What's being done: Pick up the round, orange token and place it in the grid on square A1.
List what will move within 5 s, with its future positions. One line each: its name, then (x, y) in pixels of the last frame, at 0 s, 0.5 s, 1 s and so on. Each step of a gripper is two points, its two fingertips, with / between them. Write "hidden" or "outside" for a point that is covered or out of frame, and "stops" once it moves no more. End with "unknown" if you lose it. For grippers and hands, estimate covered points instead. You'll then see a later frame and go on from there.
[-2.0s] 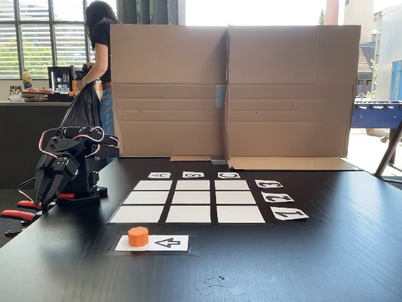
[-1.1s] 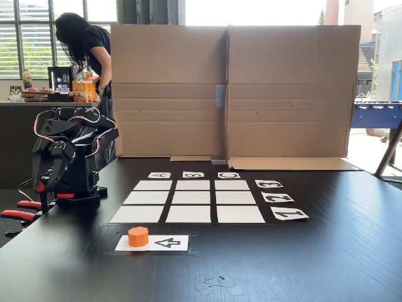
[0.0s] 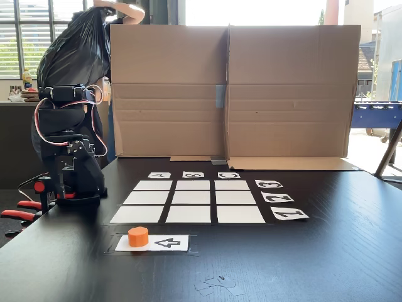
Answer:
orange token: (138, 237) (138, 237) (138, 237) (138, 237) (138, 237) (138, 237) (139, 237) (130, 205) (120, 173) (122, 164) (126, 181)
black robot gripper: (63, 198)/(102, 195) (87, 208)/(133, 196) (107, 226)/(154, 213) (121, 232)/(165, 218) (124, 242)/(168, 225) (128, 241)/(163, 231) (128, 244)/(154, 238) (119, 211)/(144, 206) (109, 179)/(134, 174) (112, 171)/(134, 165) (118, 187)/(137, 182)

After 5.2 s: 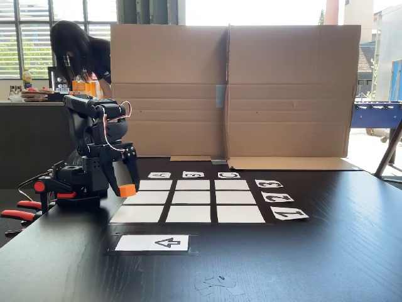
orange token: (127, 191) (133, 202) (136, 206) (136, 207) stops
black robot gripper: (119, 196)/(136, 191) (124, 207)/(142, 201) (127, 212)/(145, 206) (128, 214)/(145, 207) (128, 214)/(147, 207) (129, 214)/(150, 207) (134, 197)/(157, 189) (117, 162)/(143, 152) (67, 162)/(94, 156) (39, 192)/(59, 191) (41, 200)/(54, 199)

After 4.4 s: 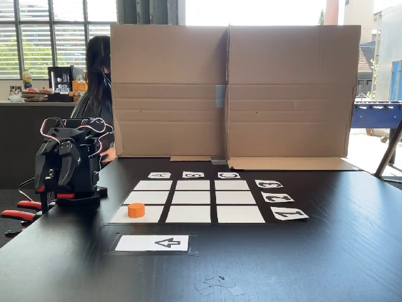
black robot gripper: (38, 191)/(60, 189) (40, 199)/(55, 197) (43, 207)/(51, 205) (44, 211)/(48, 210) stops

